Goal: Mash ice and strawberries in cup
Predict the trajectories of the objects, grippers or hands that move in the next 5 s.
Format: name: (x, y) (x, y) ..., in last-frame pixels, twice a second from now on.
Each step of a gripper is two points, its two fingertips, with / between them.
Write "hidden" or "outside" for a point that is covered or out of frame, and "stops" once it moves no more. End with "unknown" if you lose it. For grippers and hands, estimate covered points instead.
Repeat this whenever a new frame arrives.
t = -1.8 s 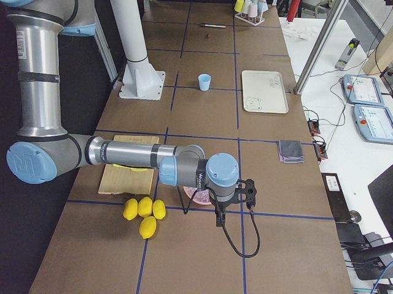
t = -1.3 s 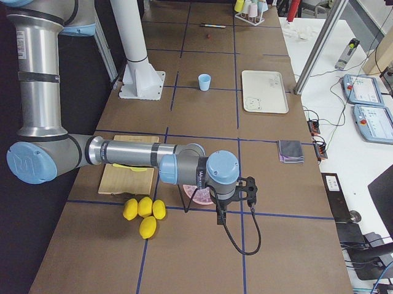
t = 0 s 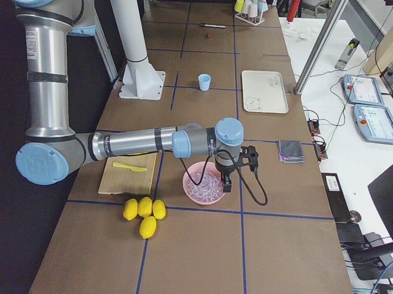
clear ice cube: (215, 189) (215, 189) (215, 189) (215, 189) (215, 189) (215, 189) (215, 189) (215, 187) (215, 185) (221, 165) (231, 134)
robot's right gripper: (223, 168)/(225, 189) (217, 165)/(219, 184) (212, 168)/(214, 186) (211, 173)/(212, 188) (212, 174)/(213, 188) (211, 176)/(213, 188) (210, 177)/(211, 188) (210, 178)/(211, 188) (210, 181)/(211, 185) (218, 172)/(219, 177) (234, 138)/(235, 142)

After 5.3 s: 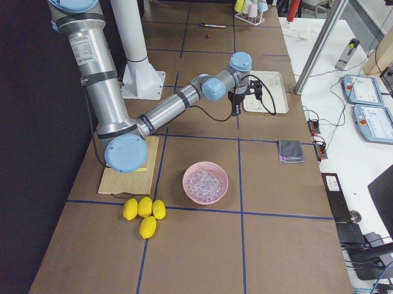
clear ice cube: (236, 115) (226, 100) (215, 86) (206, 74) hidden hidden hidden hidden hidden hidden hidden
robot's right gripper: (234, 112)/(234, 116) (217, 88)/(217, 91) (206, 75)/(206, 78) (206, 72)/(206, 74) (204, 71)/(204, 74) (204, 69)/(204, 76) (206, 63)/(207, 73) (213, 76)/(214, 87) (215, 110)/(219, 124) (214, 135)/(216, 150) (210, 152)/(211, 165)

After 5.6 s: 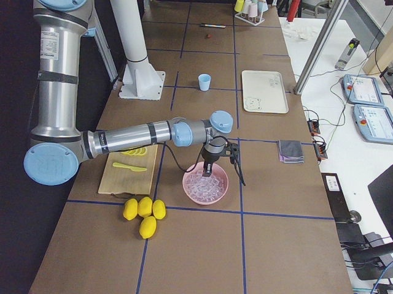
robot's right gripper: (206, 166)/(205, 176) (204, 171)/(203, 181) (205, 171)/(205, 181) (206, 171)/(205, 180) (206, 171)/(205, 181) stops

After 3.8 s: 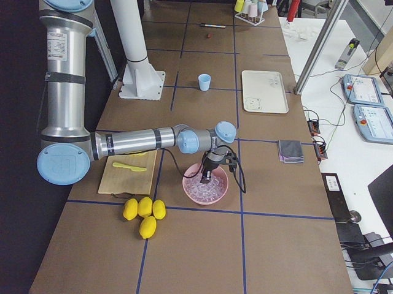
clear ice cube: (206, 183) (206, 183) (206, 183) (206, 182) (211, 173) (221, 151) (224, 129) (217, 106) (210, 83) hidden hidden
robot's right gripper: (203, 173)/(202, 182) (204, 173)/(203, 182) (204, 173)/(203, 182) (204, 174)/(203, 183) (205, 174)/(205, 178) (215, 155)/(215, 159) (226, 121)/(227, 124) (219, 93)/(220, 96) (210, 79)/(210, 82) (207, 74)/(207, 77) (204, 74)/(205, 76)

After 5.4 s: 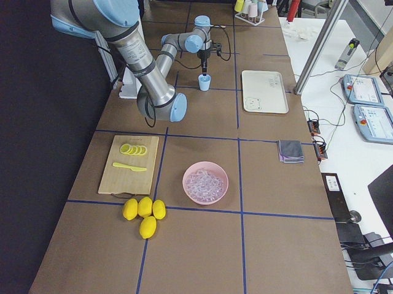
robot's right gripper: (204, 72)/(205, 76) (206, 66)/(206, 75) (219, 75)/(220, 86) (224, 110)/(229, 123) (212, 144)/(219, 158) (203, 167)/(210, 183) (201, 175)/(207, 191) (200, 181)/(204, 194) (201, 182)/(204, 193) stops

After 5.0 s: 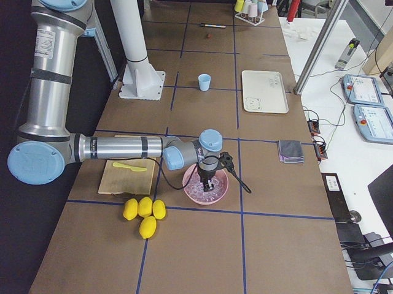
clear ice cube: (209, 190) (209, 191) (211, 183) (214, 170) (219, 153) (224, 108) (207, 82) (206, 78) (205, 76) hidden hidden
robot's right gripper: (203, 182)/(206, 191) (202, 183)/(205, 192) (202, 184)/(205, 191) (204, 181)/(205, 185) (216, 151)/(218, 155) (221, 104)/(222, 107) (206, 80)/(207, 83) (205, 74)/(205, 77) (205, 74)/(205, 76) (205, 72)/(205, 77) (208, 64)/(207, 74)

